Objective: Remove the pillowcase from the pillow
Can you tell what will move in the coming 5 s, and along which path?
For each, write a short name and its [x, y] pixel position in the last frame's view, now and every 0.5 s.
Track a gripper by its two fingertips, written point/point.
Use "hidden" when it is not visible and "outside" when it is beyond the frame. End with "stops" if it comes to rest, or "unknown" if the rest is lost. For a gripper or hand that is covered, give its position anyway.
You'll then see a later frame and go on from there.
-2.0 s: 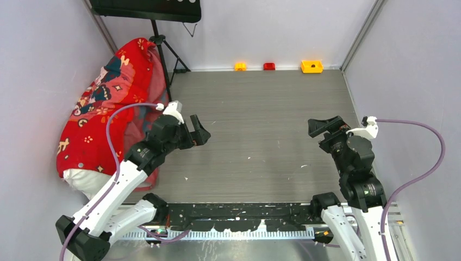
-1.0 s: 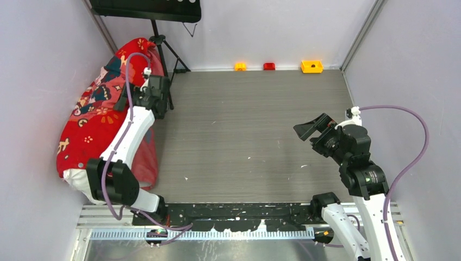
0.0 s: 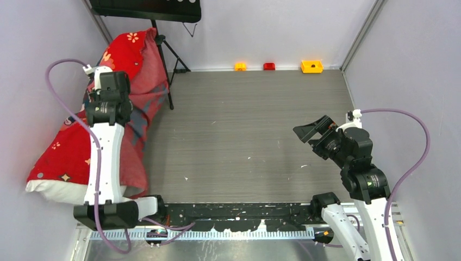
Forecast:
white pillow: [102, 131] [121, 128] [168, 125] [205, 133] [222, 131] [240, 128] [247, 125] stops
red patterned pillowcase: [108, 123] [135, 114] [186, 114] [215, 126] [235, 123] [255, 120] [262, 117] stops
robot's left gripper: [103, 113]/[105, 113] [122, 107]/[124, 106] [165, 100]/[166, 100] [186, 110]/[186, 110] [229, 125]/[230, 125] [241, 101]/[253, 99] [177, 106]/[201, 103] [160, 142]/[182, 138] [163, 150]/[182, 141] [174, 158]/[189, 148] [180, 156]/[193, 146]
robot's right gripper: [294, 128]/[308, 140] [294, 128]/[308, 140] [294, 128]/[307, 140] [294, 130]/[308, 142] [296, 129]/[310, 141] [299, 130]/[313, 142] [302, 125]/[317, 138] [291, 122]/[307, 134] [253, 124]/[273, 129] [211, 143]/[231, 139] [220, 141]/[231, 138]

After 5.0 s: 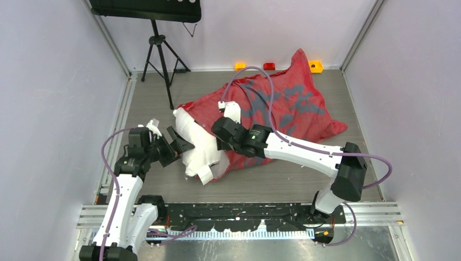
white pillow: [246, 126] [249, 126] [249, 125] [249, 123] [247, 124] [254, 124] [257, 123] [268, 122] [279, 120] stops
red patterned pillowcase: [261, 119] [266, 118] [272, 117] [278, 117] [274, 117] [285, 115] [287, 115] [291, 109] [294, 103] stops
robot's left gripper: [180, 156]/[193, 146] [195, 157]/[204, 144] [204, 141]/[204, 141] [204, 133]/[204, 133] [207, 136]/[207, 136] [218, 138]/[219, 138] [221, 137]/[221, 137] [194, 130]/[208, 126] [195, 140]/[209, 136] [215, 129]/[229, 131] [215, 131]/[216, 131]
robot's right gripper: [220, 141]/[231, 138] [234, 138]/[234, 138] [247, 140]/[247, 140] [284, 125]/[286, 126] [249, 126]/[268, 122] [212, 168]/[227, 147] [228, 149]/[228, 149] [271, 143]/[272, 143] [294, 140]/[295, 139] [290, 140]/[291, 140] [294, 138]/[296, 138]

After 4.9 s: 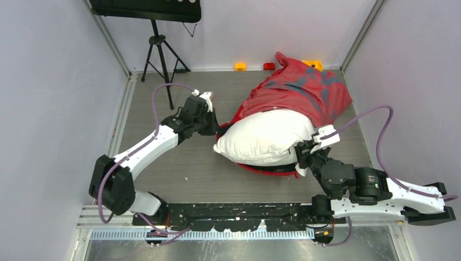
white pillow: [282, 120] [282, 119] [271, 123] [264, 127] [264, 129] [264, 131] [265, 133] [258, 134] [243, 133] [239, 134] [235, 135]
red patterned pillowcase: [296, 100] [297, 100] [291, 108] [287, 116] [288, 118] [291, 119] [293, 121] [290, 124] [282, 130] [282, 132] [280, 133]
robot's left gripper: [219, 130]/[220, 130] [228, 135]/[228, 135] [212, 115]/[220, 114] [183, 126]/[201, 119] [193, 154]/[205, 143] [203, 168]/[212, 155] [217, 166]/[226, 153] [224, 152]/[224, 152] [181, 133]/[181, 133] [177, 136]/[177, 136] [176, 134]/[176, 133]
robot's right gripper: [293, 139]/[294, 139] [301, 133]/[302, 132] [258, 148]/[259, 147] [219, 162]/[233, 149] [236, 138]/[253, 129] [241, 132]/[259, 125] [248, 129]/[260, 126] [258, 127]/[259, 127] [285, 115]/[285, 115] [294, 116]/[295, 116] [279, 102]/[296, 106]

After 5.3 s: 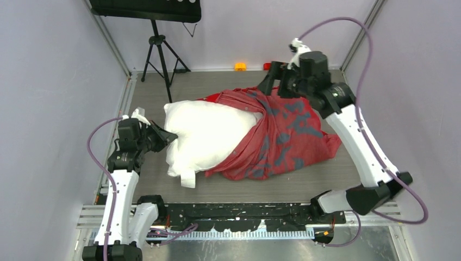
red patterned pillowcase: [277, 134] [274, 133] [275, 133] [278, 133] [279, 133] [278, 131] [278, 128] [280, 126] [281, 123] [281, 117] [280, 116]
robot's left gripper: [174, 136]/[175, 136] [175, 138]/[176, 138] [175, 138]/[176, 138] [175, 138]/[175, 138] [176, 136]/[177, 135] [175, 136]/[176, 136] [175, 137]/[176, 136] [175, 138]/[176, 137] [175, 138]/[175, 138] [168, 135]/[169, 134] [164, 136]/[165, 135]
robot's right gripper: [259, 88]/[278, 89] [223, 98]/[241, 94] [219, 102]/[230, 98] [261, 87]/[262, 87] [271, 87]/[283, 90] [244, 96]/[266, 92] [234, 138]/[256, 136] [222, 152]/[243, 154] [228, 165]/[244, 166] [288, 145]/[289, 146] [293, 138]/[294, 138]

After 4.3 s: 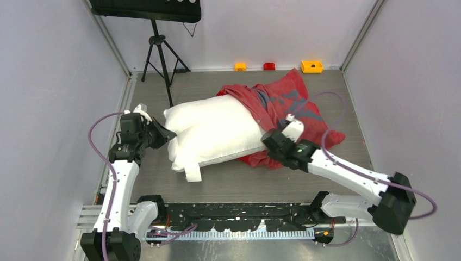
white pillow: [228, 128] [227, 130] [225, 132] [225, 133] [225, 133] [224, 133] [220, 133] [211, 128] [208, 128] [202, 132] [196, 140]
red patterned pillowcase: [281, 117] [280, 116] [279, 116] [279, 115] [279, 115] [278, 116] [273, 119] [268, 122] [269, 125] [261, 126] [261, 133]
robot's left gripper: [173, 135]/[173, 134] [166, 137]/[166, 136] [155, 127]/[171, 117] [184, 122]/[206, 129] [220, 128]/[237, 147] [230, 130]/[242, 150] [226, 139]/[226, 139] [199, 129]/[200, 129] [192, 131]/[192, 131] [192, 135]/[193, 136] [198, 146]/[198, 146]
robot's right gripper: [272, 150]/[273, 151] [297, 141]/[298, 142] [281, 127]/[282, 127] [277, 126]/[278, 126] [276, 126]/[277, 126] [276, 127]/[277, 127] [277, 133]/[278, 133] [282, 132]/[283, 133] [283, 130]/[299, 135] [279, 125]/[299, 128] [252, 122]/[272, 119]

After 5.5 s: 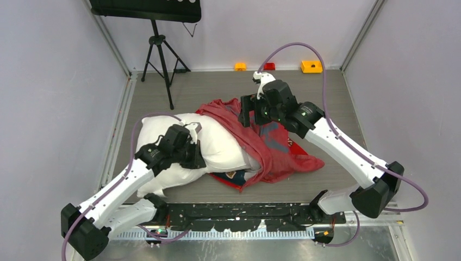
white pillow: [196, 150] [196, 150] [197, 147] [214, 136] [213, 136] [213, 138] [215, 138] [215, 139] [205, 136] [199, 136] [189, 136]
red patterned pillowcase: [262, 145] [265, 143] [271, 144] [282, 153] [284, 153] [284, 154] [285, 155] [285, 155] [277, 148] [272, 143] [258, 140]
robot's left gripper: [204, 165]/[205, 165] [206, 166]/[207, 166] [208, 165]/[208, 165] [213, 160]/[213, 160] [194, 141]/[214, 144] [204, 113]/[226, 117] [214, 116]/[234, 119] [220, 122]/[221, 122] [191, 120]/[191, 120] [183, 121]/[184, 121] [169, 122]/[169, 122]
robot's right gripper: [239, 120]/[258, 114] [217, 124]/[235, 115] [248, 112]/[258, 109] [284, 110]/[286, 110] [278, 107]/[279, 107] [277, 107]/[278, 107] [277, 109]/[277, 109] [277, 112]/[278, 112] [288, 108]/[288, 108] [288, 104]/[288, 105] [279, 97]/[297, 103]

